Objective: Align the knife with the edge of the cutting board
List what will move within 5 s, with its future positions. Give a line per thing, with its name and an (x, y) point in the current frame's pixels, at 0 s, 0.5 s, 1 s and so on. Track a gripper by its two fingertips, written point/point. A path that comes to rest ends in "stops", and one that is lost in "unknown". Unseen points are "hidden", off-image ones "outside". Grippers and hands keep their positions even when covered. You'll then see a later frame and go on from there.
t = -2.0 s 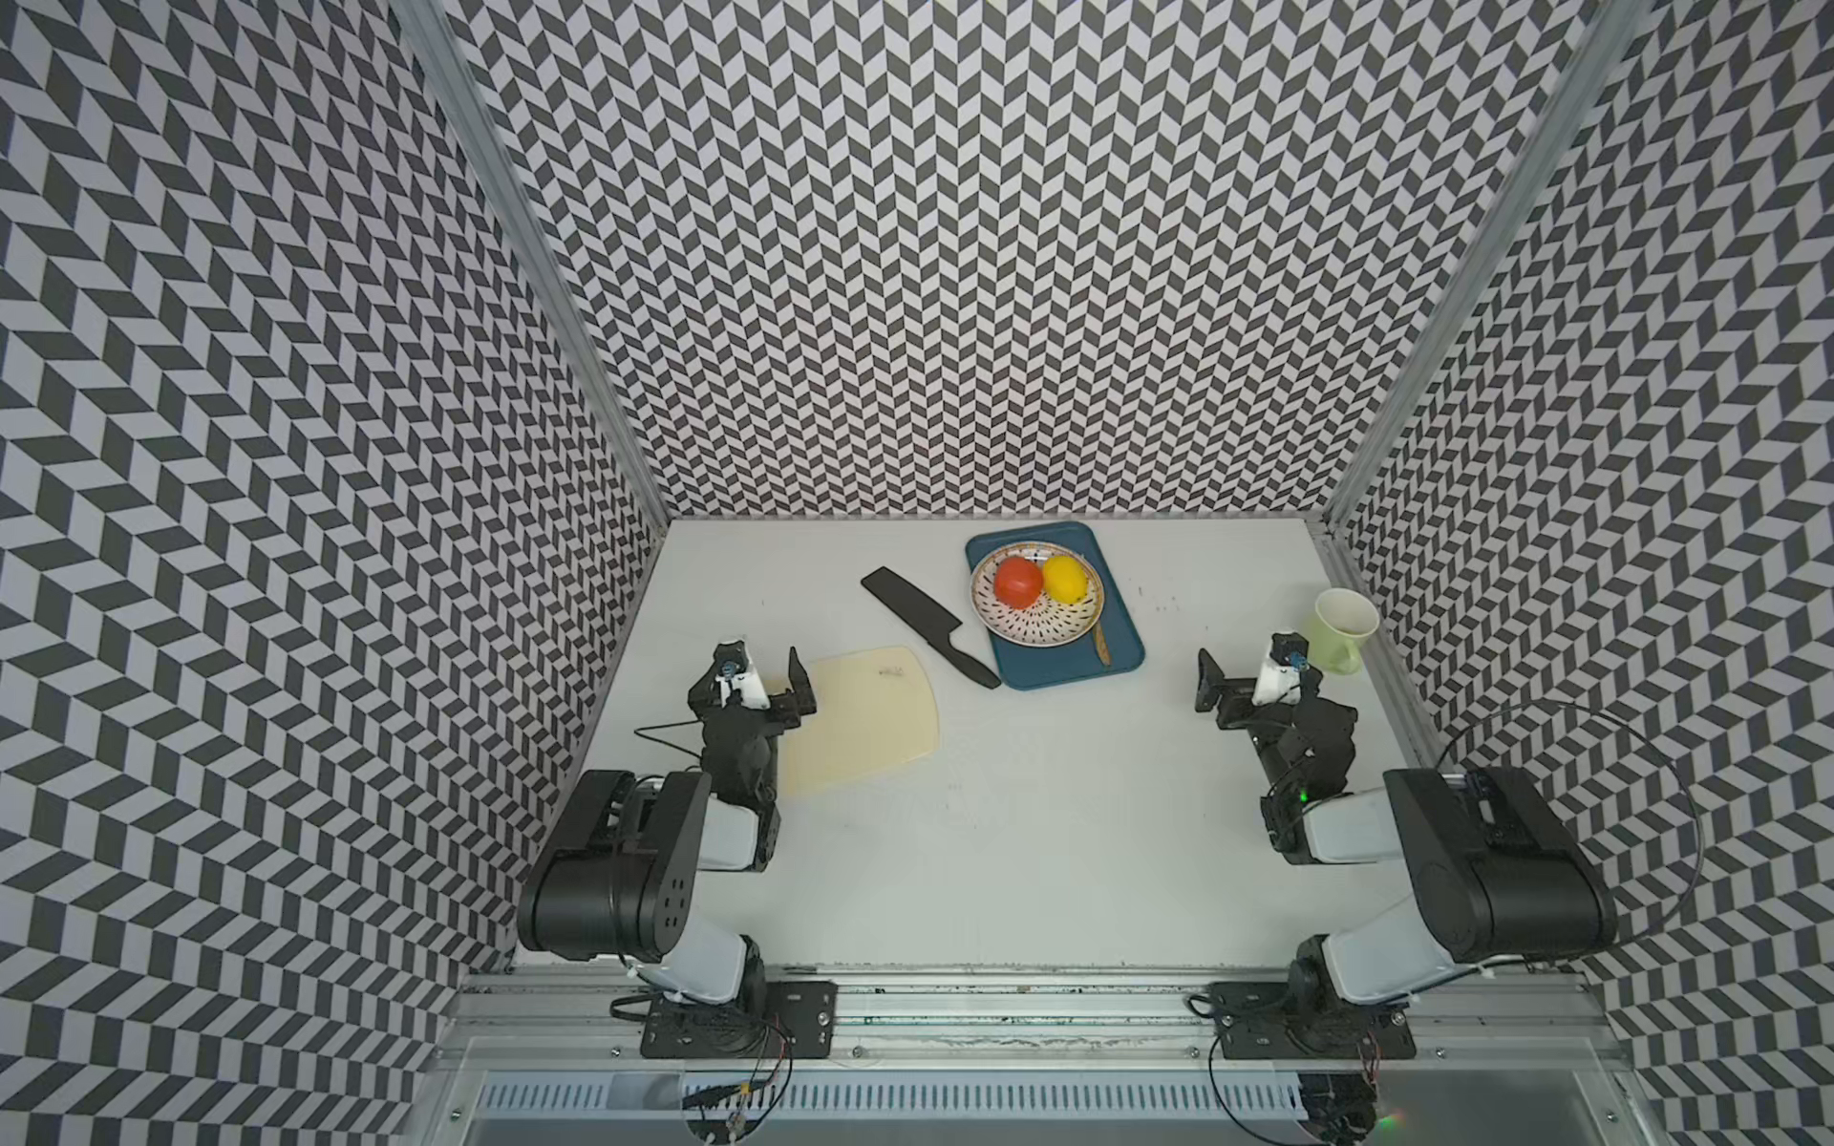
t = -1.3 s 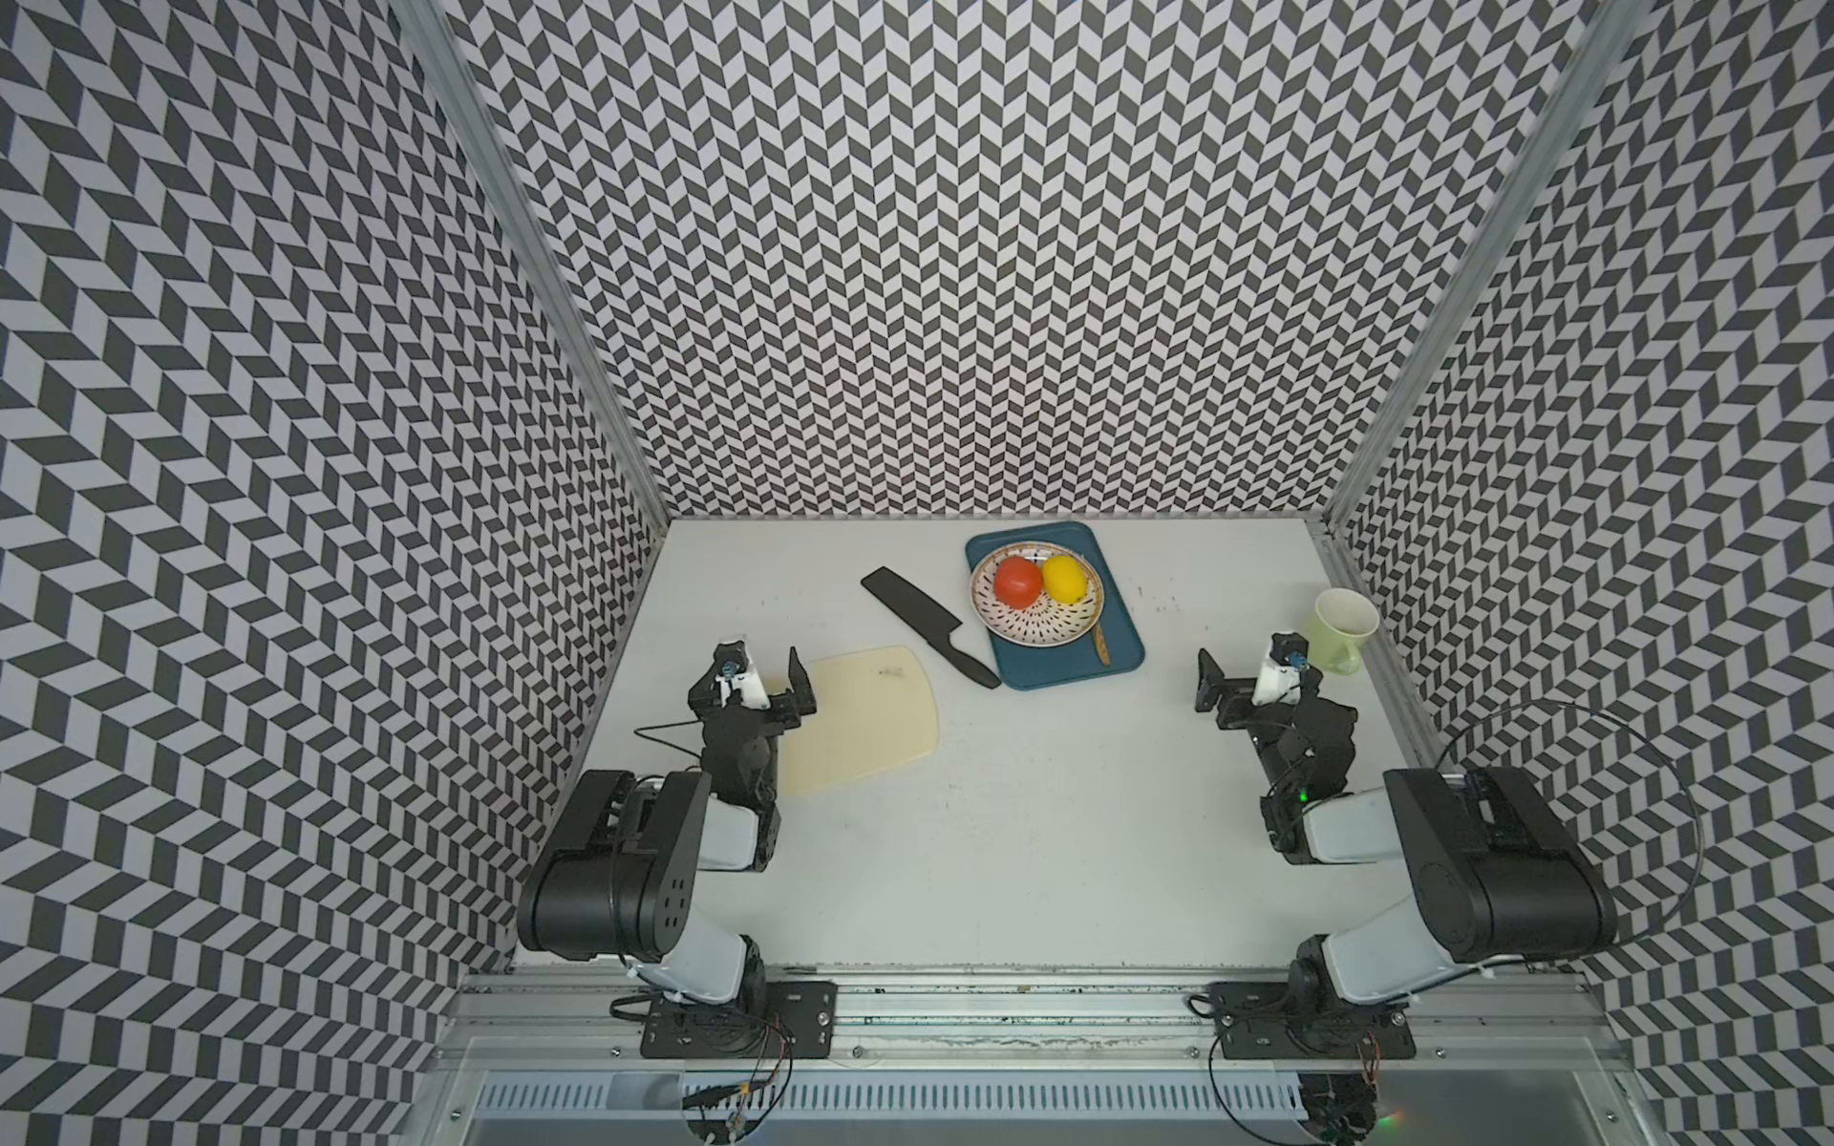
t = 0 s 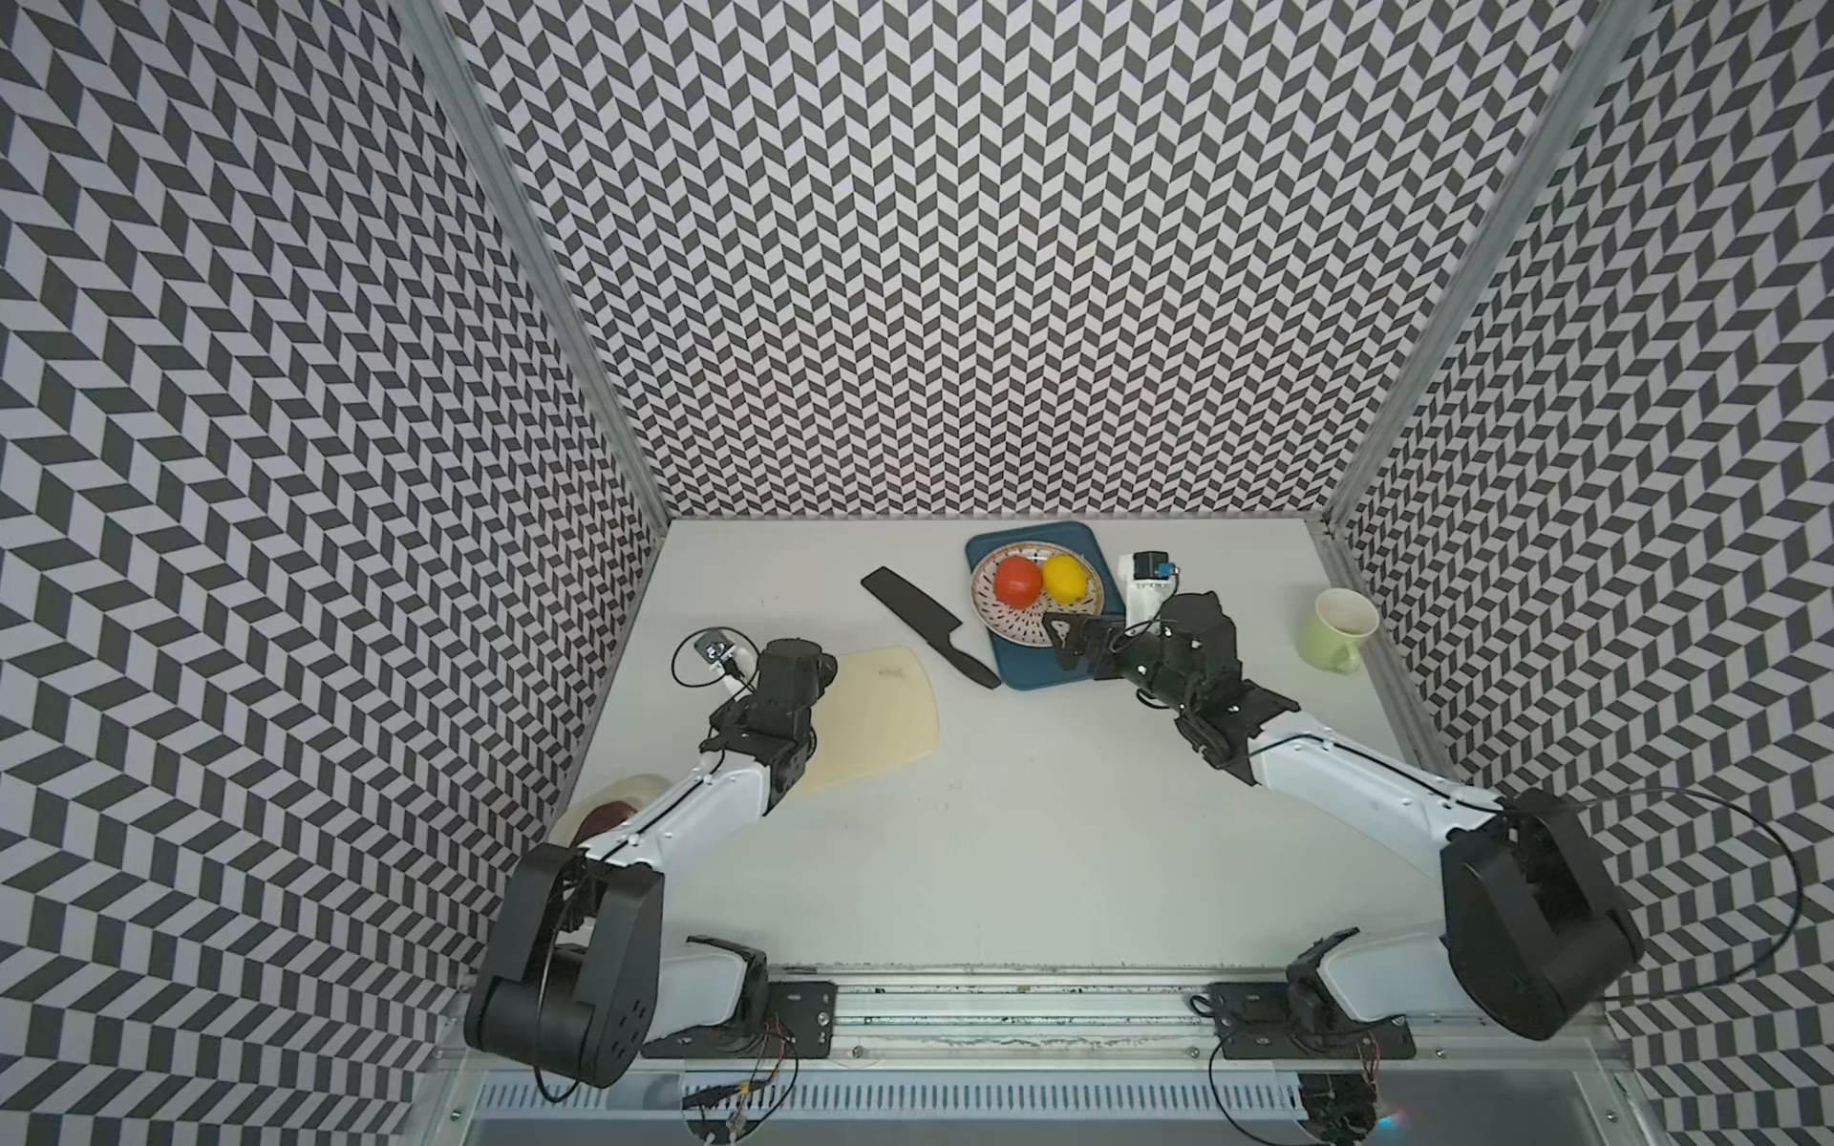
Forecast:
cream cutting board: (831, 719) (831, 719) (838, 719) (862, 722) (902, 749) (929, 765) (939, 764) (949, 763) stops
robot's left gripper: (738, 699)/(792, 649) (743, 741)/(791, 690) (749, 735)/(795, 684) (775, 734)/(825, 688) (818, 760)/(874, 721) (860, 760)/(916, 724) (880, 754)/(937, 720) (880, 755)/(938, 720) (885, 743)/(943, 708) (842, 702)/(903, 664) (808, 725)/(870, 685)
robot's right gripper: (1048, 616)/(1102, 615) (975, 665)/(1007, 656) (910, 717)/(935, 707) (929, 728)/(955, 719) (975, 776)/(1005, 767) (1011, 784)/(1044, 778) (1031, 780)/(1065, 777) (1031, 782)/(1066, 778) (1035, 789)/(1073, 786) (1007, 716)/(1044, 706) (944, 671)/(978, 656)

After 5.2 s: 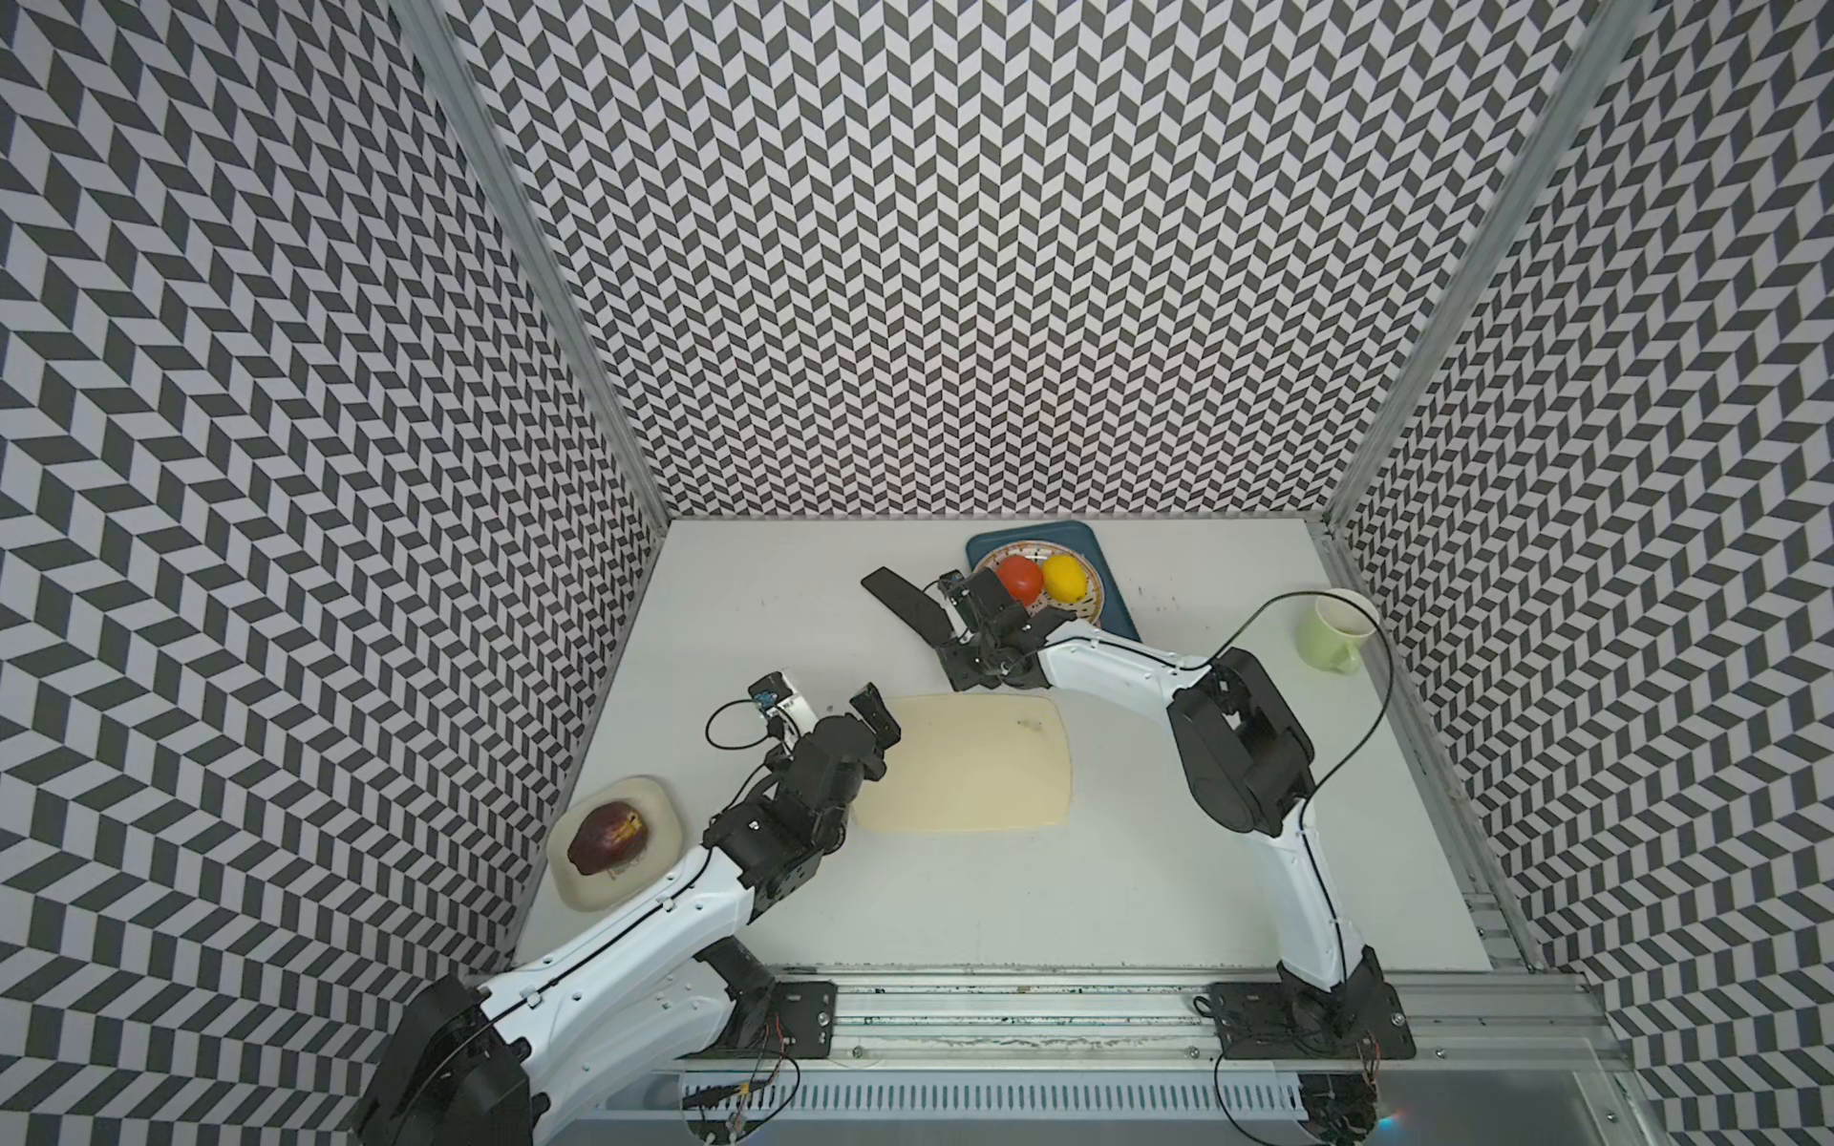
black knife: (926, 622) (926, 622) (937, 619) (937, 645) (969, 676) (971, 688) (971, 693) (971, 693) (975, 693) (992, 701) (1016, 728)
robot's right gripper: (946, 661)/(979, 646) (952, 667)/(976, 652) (955, 665)/(970, 656) (952, 676)/(968, 666) (984, 723)/(1000, 714) (986, 742)/(1002, 734) (979, 744)/(1000, 732) (969, 725)/(993, 712) (978, 729)/(993, 721) (993, 735)/(1006, 728) (1029, 784)/(1044, 778)

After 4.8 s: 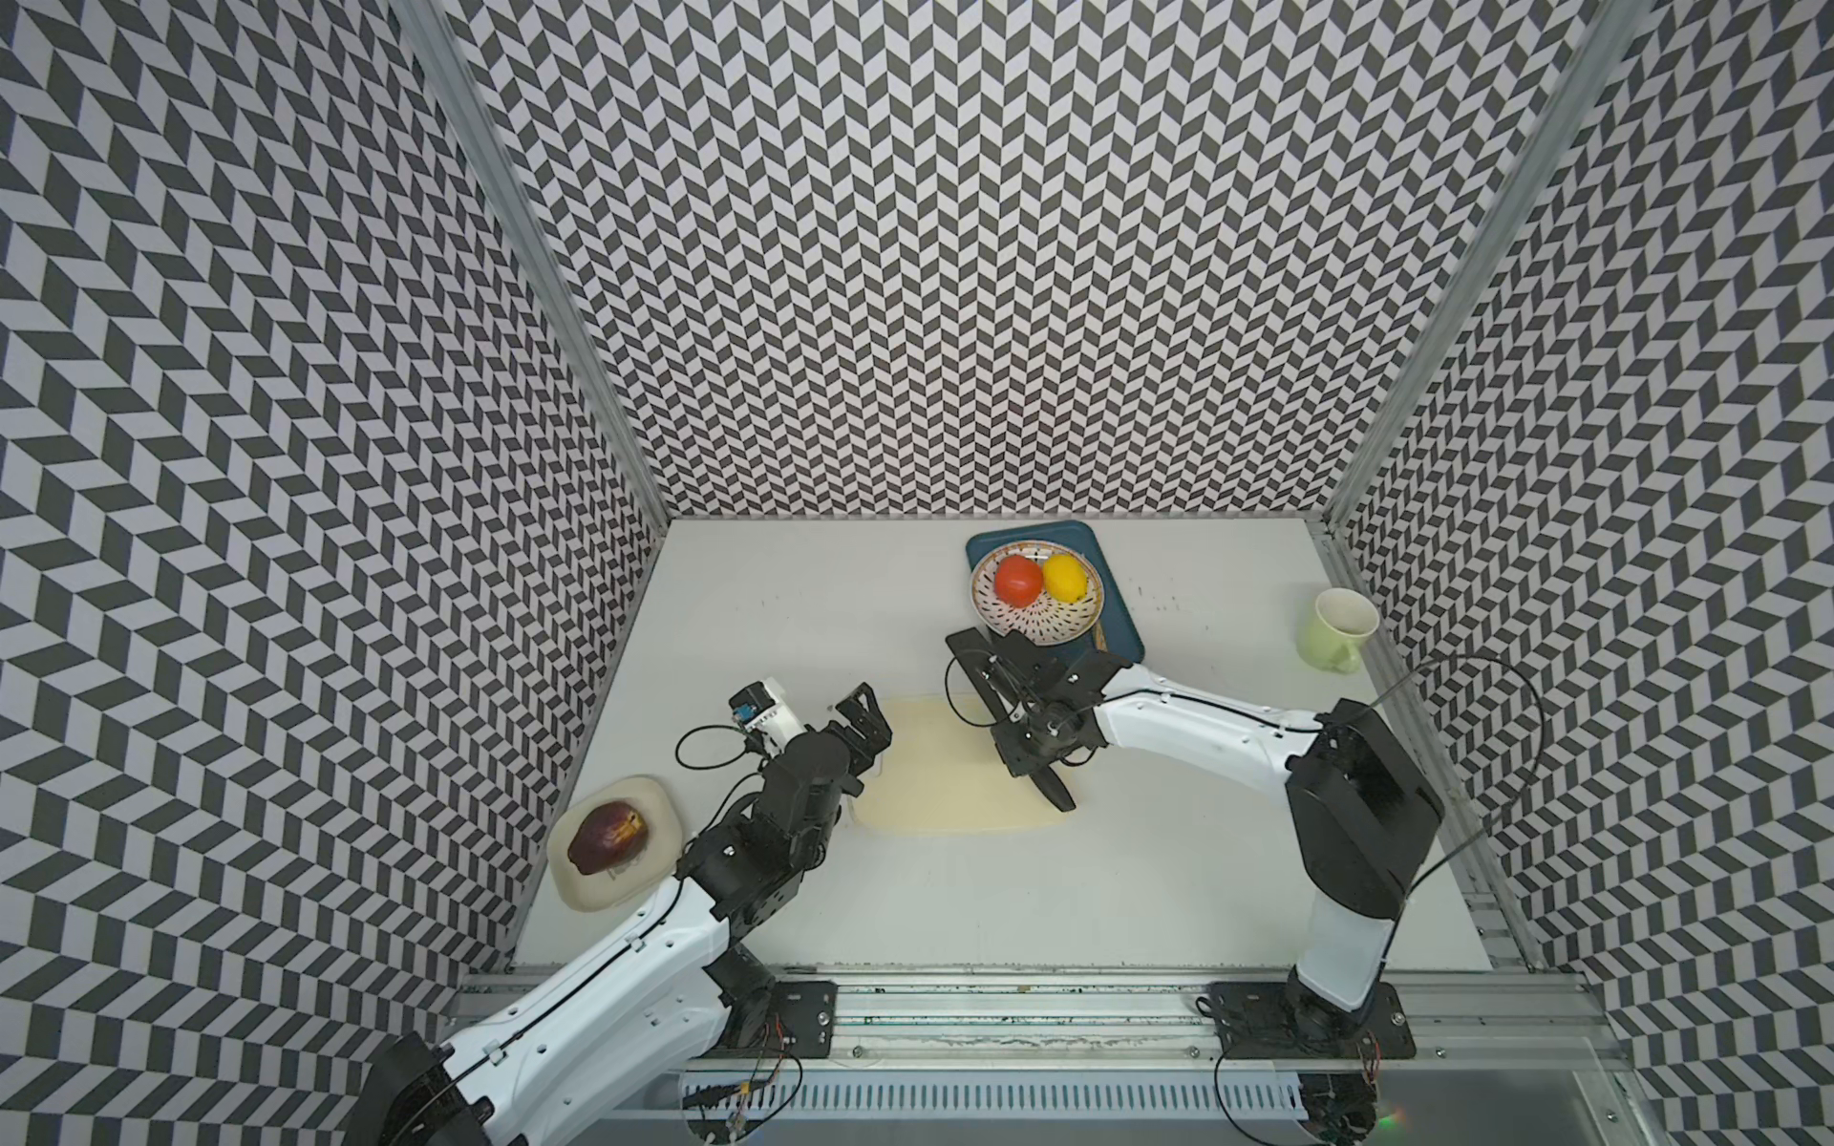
black knife: (1009, 713) (1026, 749) (1043, 785) stops
robot's left gripper: (812, 728)/(868, 688) (816, 733)/(869, 691) (822, 741)/(874, 700) (824, 744)/(878, 704) (824, 744)/(878, 705) (824, 744)/(878, 705) (824, 744)/(879, 705) (821, 737)/(880, 701) (804, 738)/(863, 694) (733, 658)/(799, 616) (687, 666)/(756, 640)
robot's right gripper: (1014, 753)/(1028, 747) (1030, 815)/(1046, 811) (1030, 829)/(1046, 829) (1024, 840)/(1040, 841) (1022, 841)/(1038, 842) (1007, 840)/(1042, 842) (999, 800)/(1054, 806) (1039, 744)/(1108, 748) (1148, 641)/(1222, 652) (1219, 609)/(1294, 629) (1251, 631)/(1324, 650)

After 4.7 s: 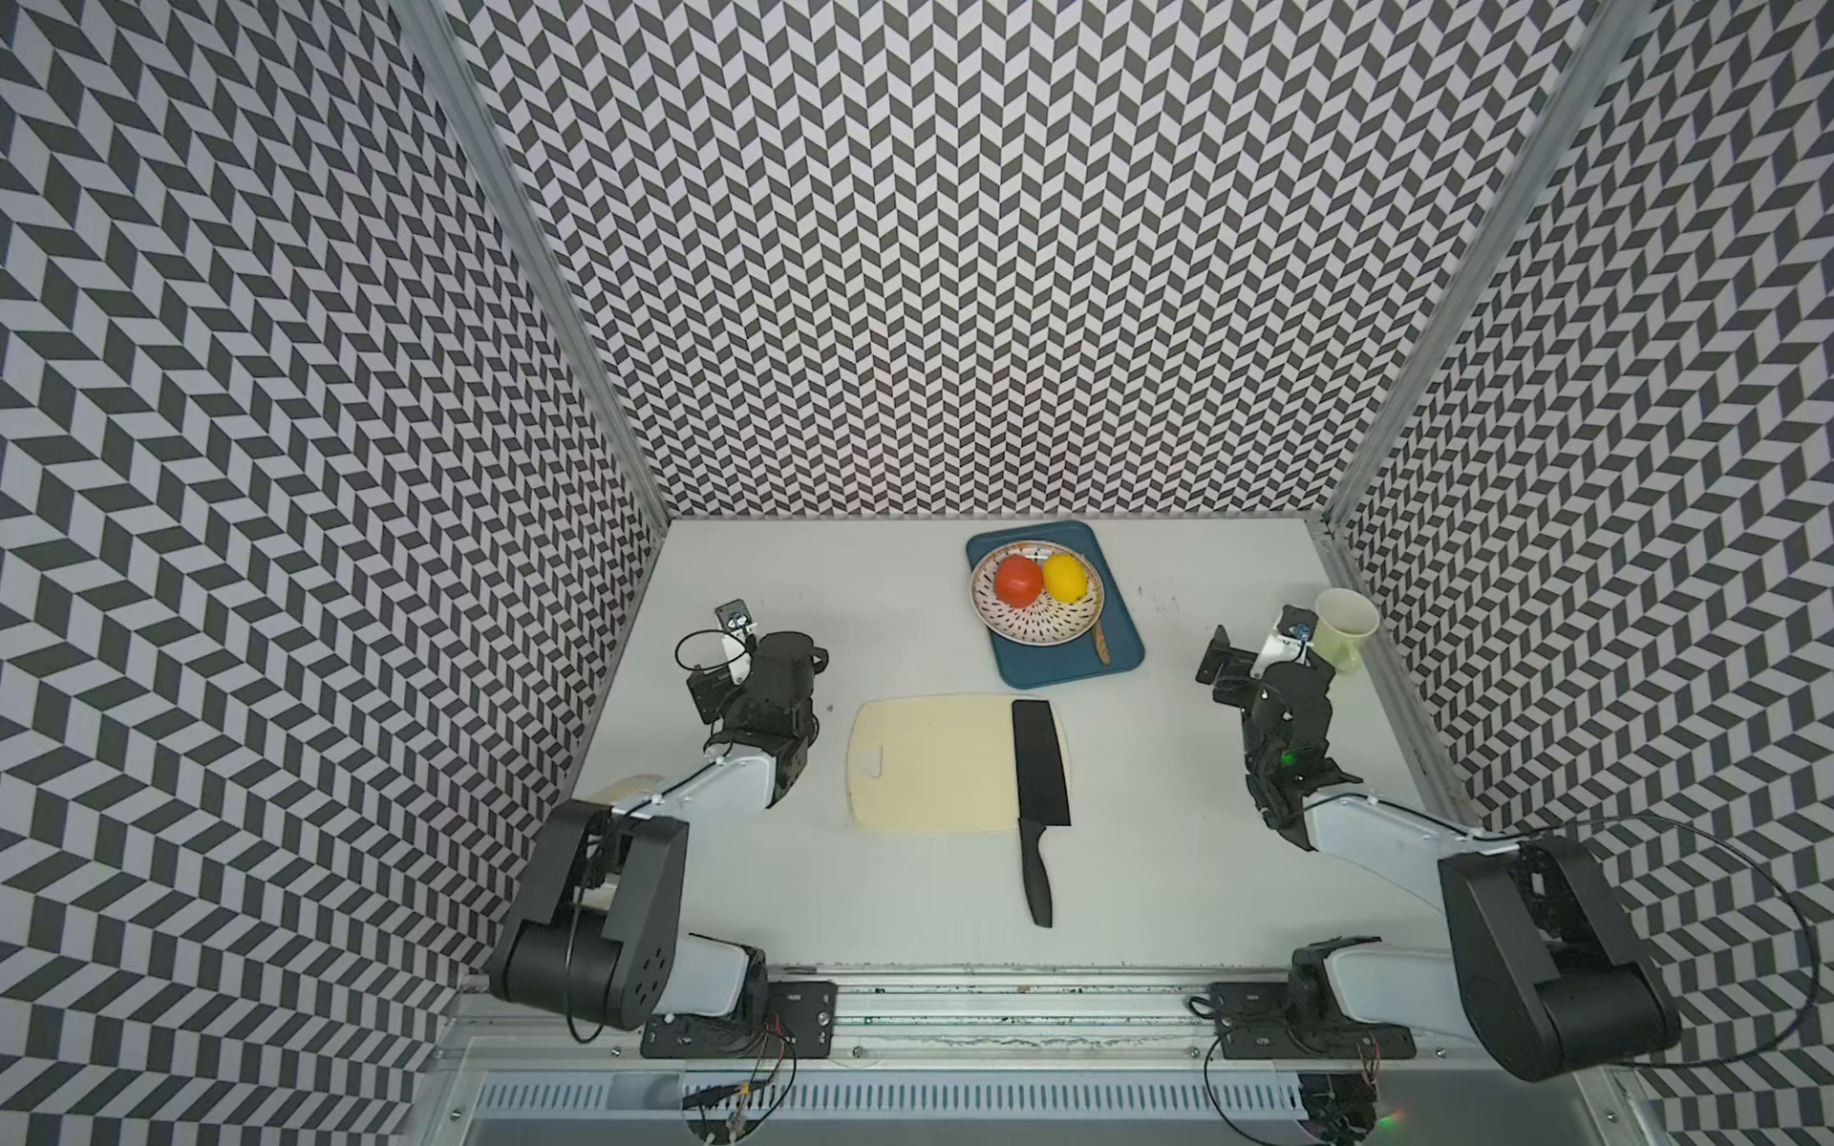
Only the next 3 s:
robot's right gripper: (1222, 628)/(1297, 646) (1227, 642)/(1298, 652) (1208, 644)/(1281, 646) (1207, 647)/(1280, 649) (1207, 647)/(1279, 649) (1206, 648)/(1278, 649) (1183, 662)/(1249, 646)

